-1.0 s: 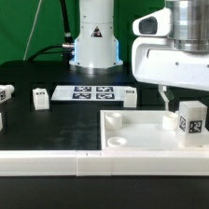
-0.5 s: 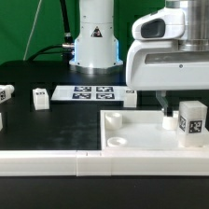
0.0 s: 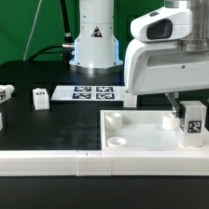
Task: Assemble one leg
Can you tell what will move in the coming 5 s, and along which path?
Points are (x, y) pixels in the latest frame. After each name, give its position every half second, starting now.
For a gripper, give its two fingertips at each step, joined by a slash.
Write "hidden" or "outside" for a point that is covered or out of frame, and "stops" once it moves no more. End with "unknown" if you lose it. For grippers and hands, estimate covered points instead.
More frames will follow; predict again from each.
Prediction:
white table leg with tags: (193, 124) (191, 124) (190, 124) (191, 124) (192, 124) (193, 124) (193, 124) (191, 124) (189, 124) (184, 125) (175, 124)
white square tabletop: (154, 134) (154, 134) (154, 134) (154, 134) (154, 134) (154, 134) (154, 134) (153, 134) (152, 134) (147, 133) (141, 131)
gripper: (179, 117)/outside (182, 117)/(201, 115) (181, 115)/(200, 118) (186, 113)/(198, 120) (189, 113)/(195, 120) (182, 110)/(203, 124) (176, 111)/outside (169, 116)/outside (181, 118)/(201, 118) (174, 117)/(194, 119) (159, 114)/(176, 120)

